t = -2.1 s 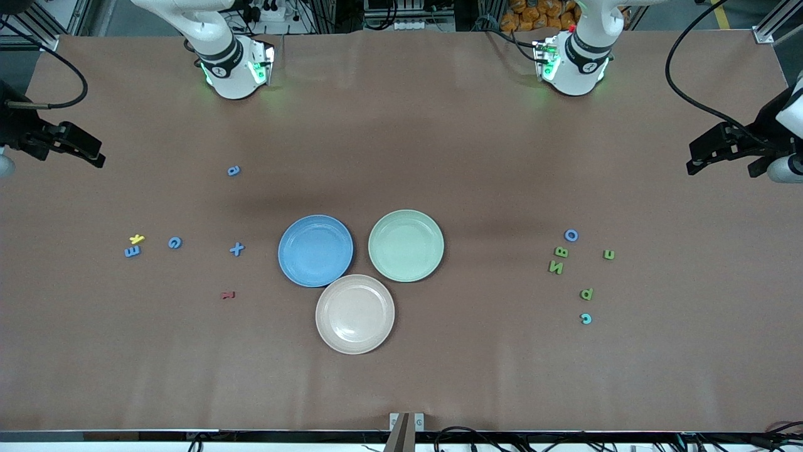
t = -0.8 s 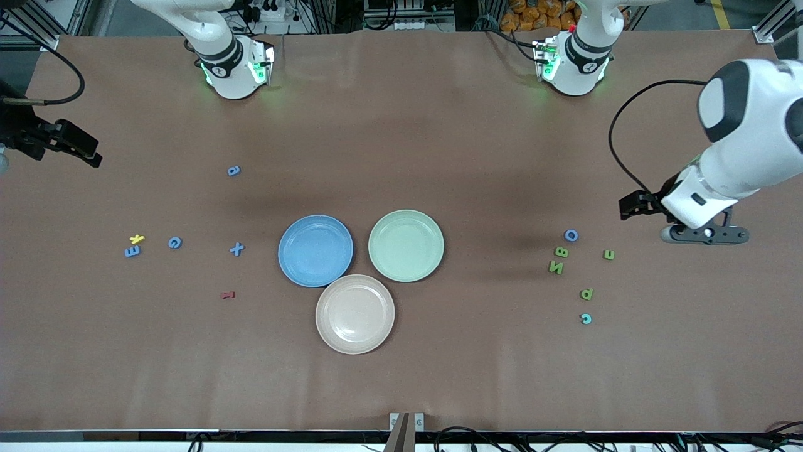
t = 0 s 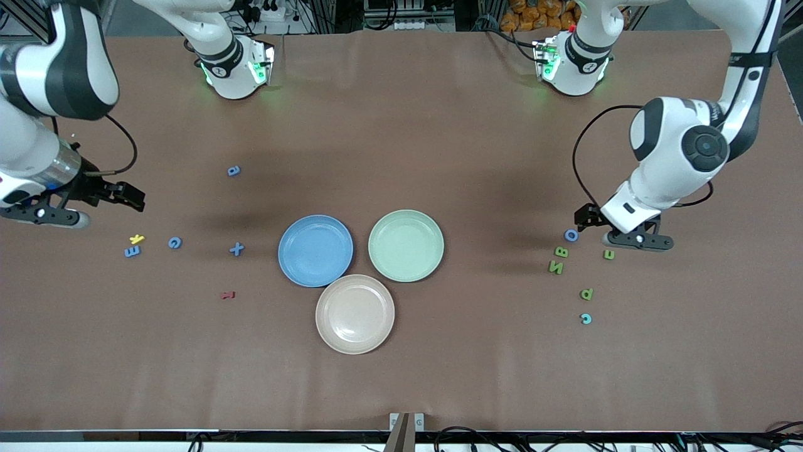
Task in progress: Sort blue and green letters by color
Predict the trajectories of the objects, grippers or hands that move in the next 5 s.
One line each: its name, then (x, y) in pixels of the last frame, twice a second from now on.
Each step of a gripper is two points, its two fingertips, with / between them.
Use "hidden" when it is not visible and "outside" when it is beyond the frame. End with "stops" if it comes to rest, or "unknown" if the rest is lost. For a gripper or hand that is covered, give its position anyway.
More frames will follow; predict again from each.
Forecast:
robot's left gripper: (579, 230)/(616, 234) (565, 237)/(600, 243) (556, 245)/(589, 251) (554, 247)/(583, 253) (552, 250)/(577, 254) (557, 254)/(569, 256) (554, 256)/(566, 259) (504, 241)/(516, 244) (439, 225)/(452, 226) (412, 225)/(426, 224) (421, 239)/(454, 236)
robot's right gripper: (99, 203)/(141, 208) (79, 216)/(117, 212) (92, 236)/(127, 228) (114, 253)/(146, 243) (113, 257)/(143, 247) (114, 257)/(144, 247) (115, 262)/(146, 251) (115, 260)/(146, 250) (116, 260)/(145, 251) (121, 255)/(134, 250) (125, 250)/(138, 246)

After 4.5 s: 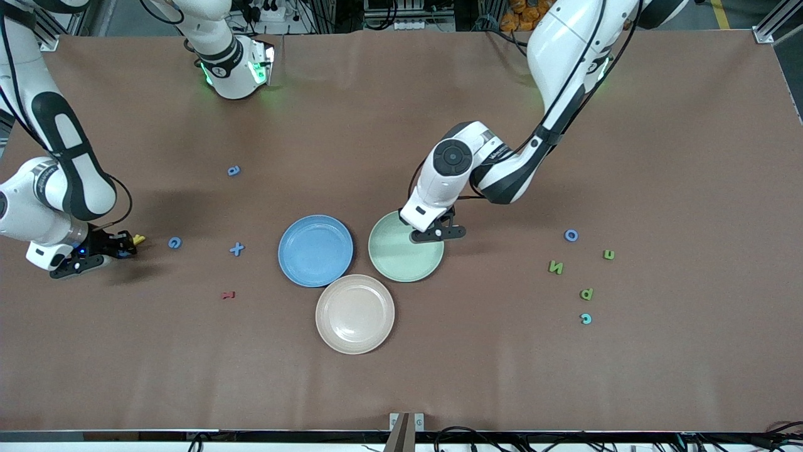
blue letter E: (124, 254) hidden hidden hidden hidden hidden (317, 259) stops
robot's left gripper: (413, 225)/(426, 224) (417, 238)/(450, 234) (503, 254)/(539, 263) (546, 261)/(579, 274) (545, 262)/(573, 273) (549, 265)/(573, 274) (548, 265)/(569, 273) (552, 268)/(563, 272) (513, 267)/(524, 272) (450, 247)/(462, 251) (409, 233)/(421, 234)
robot's right gripper: (120, 255)/(134, 251) (124, 250)/(137, 245) (175, 256)/(189, 254) (219, 251)/(232, 253) (274, 240)/(286, 245) (271, 238)/(298, 251) (240, 244)/(269, 253) (208, 246)/(232, 260) (220, 240)/(240, 261) (228, 235)/(248, 255) (222, 240)/(242, 259)

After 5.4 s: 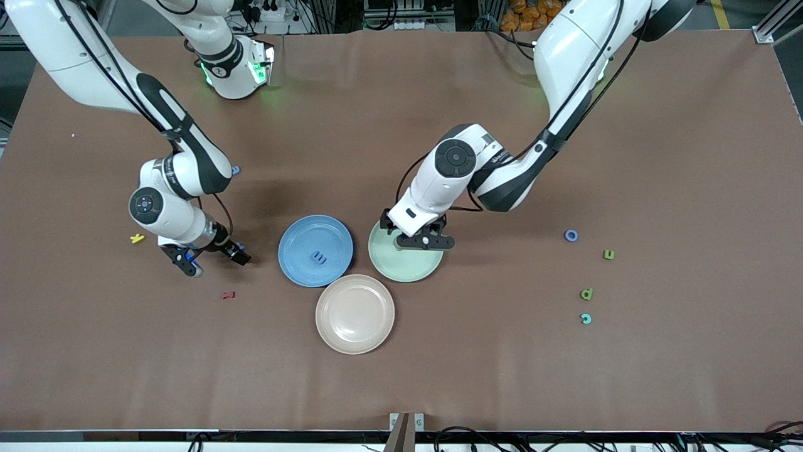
blue letter X: (236, 249) hidden (238, 249) (243, 250) hidden (297, 251) stops
robot's left gripper: (389, 231)/(418, 233) (455, 258)/(492, 264) (543, 276)/(578, 288) (576, 286)/(609, 295) (572, 290)/(603, 298) (575, 292)/(602, 300) (573, 291)/(597, 299) (578, 294)/(590, 298) (571, 296)/(581, 299) (501, 277)/(511, 281) (439, 246)/(449, 247)
robot's right gripper: (226, 240)/(247, 259) (232, 240)/(251, 258) (236, 249)/(243, 255) (252, 243)/(259, 249) (284, 239)/(290, 248) (273, 227)/(291, 253) (185, 240)/(212, 256) (145, 243)/(176, 248) (157, 239)/(187, 243) stops

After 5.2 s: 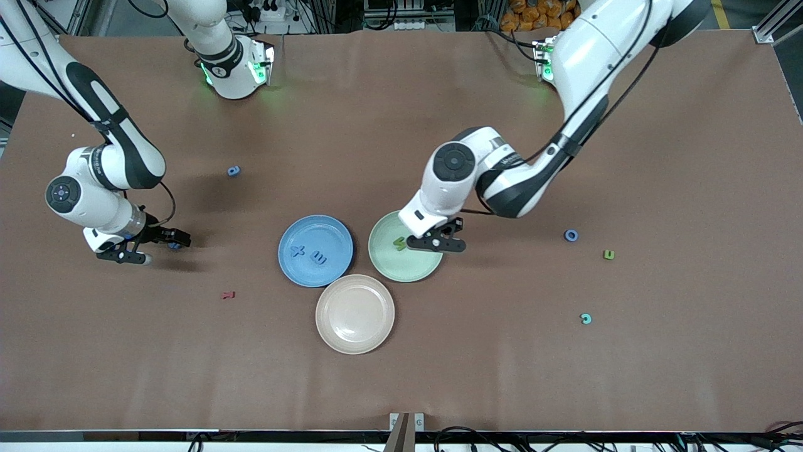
round blue letter G: (174, 242) (174, 242) hidden hidden (287, 239) (308, 244) (316, 245) stops
robot's left gripper: (423, 234)/(433, 235) (417, 241)/(441, 242) (475, 265)/(512, 270) (595, 264)/(632, 274) (604, 254)/(632, 262) (602, 253)/(626, 259) (604, 254)/(627, 260) (604, 254)/(622, 259) (607, 257)/(617, 259) (576, 263)/(586, 266) (499, 247)/(510, 249)
robot's right gripper: (158, 240)/(188, 243) (166, 242)/(184, 244) (174, 243)/(185, 245) (224, 237)/(234, 242) (282, 229)/(291, 236) (288, 222)/(308, 240) (263, 211)/(290, 228) (247, 192)/(275, 206) (250, 192)/(278, 204) (239, 199)/(271, 206) (240, 202)/(274, 206)

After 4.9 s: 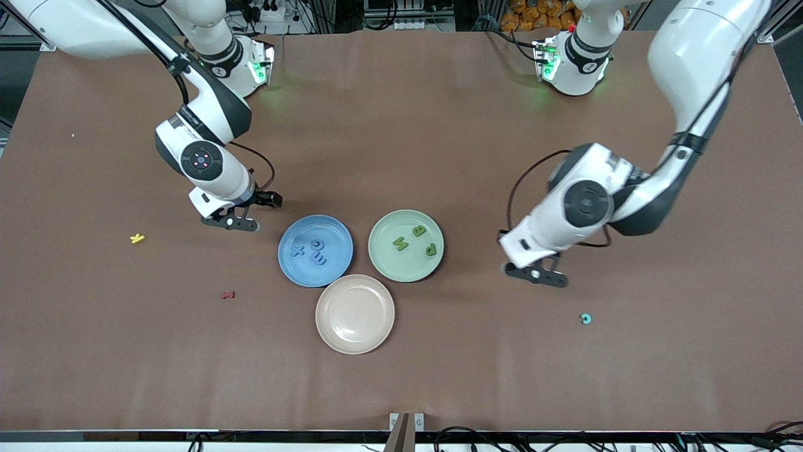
robot's left gripper: (510, 250)/(520, 253) (440, 233)/(450, 234) (404, 238)/(419, 237) (411, 257)/(449, 254) (475, 224)/(521, 213) (567, 207)/(618, 197) (653, 180)/(707, 175) (685, 175)/(739, 167) (681, 177)/(733, 169) (684, 180)/(736, 172) (690, 181)/(742, 171)
robot's right gripper: (240, 200)/(273, 205) (236, 217)/(270, 221) (217, 219)/(251, 220) (211, 200)/(244, 199) (221, 187)/(252, 186) (210, 181)/(240, 177) (212, 174)/(241, 169) (212, 173)/(241, 168) (212, 175)/(241, 170) (220, 170)/(237, 167) (224, 170)/(235, 168)

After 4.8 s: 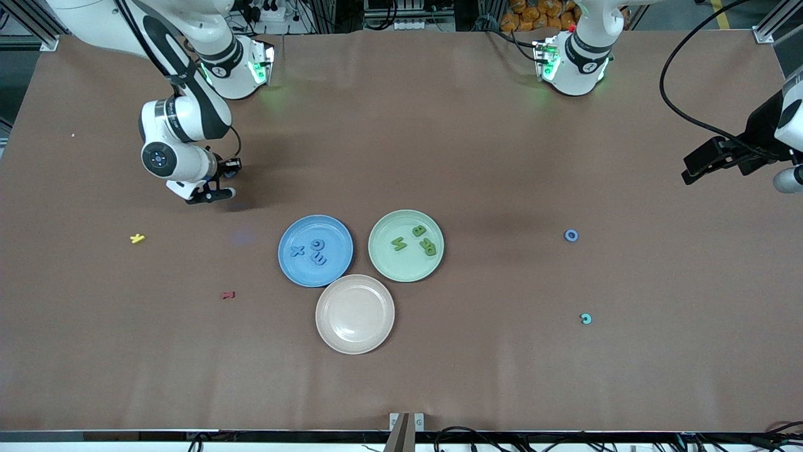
blue lowercase letter g: (233, 171) (226, 186) (235, 217) (256, 242) (289, 262) (300, 270) stops
robot's right gripper: (224, 169)/(235, 167) (216, 183)/(228, 181) (229, 214)/(242, 212) (251, 241)/(263, 239) (287, 258)/(299, 256) (286, 260)/(313, 257) (269, 263)/(301, 259) (227, 257)/(264, 253) (171, 223)/(213, 221) (146, 197)/(189, 197) (107, 181)/(156, 180)

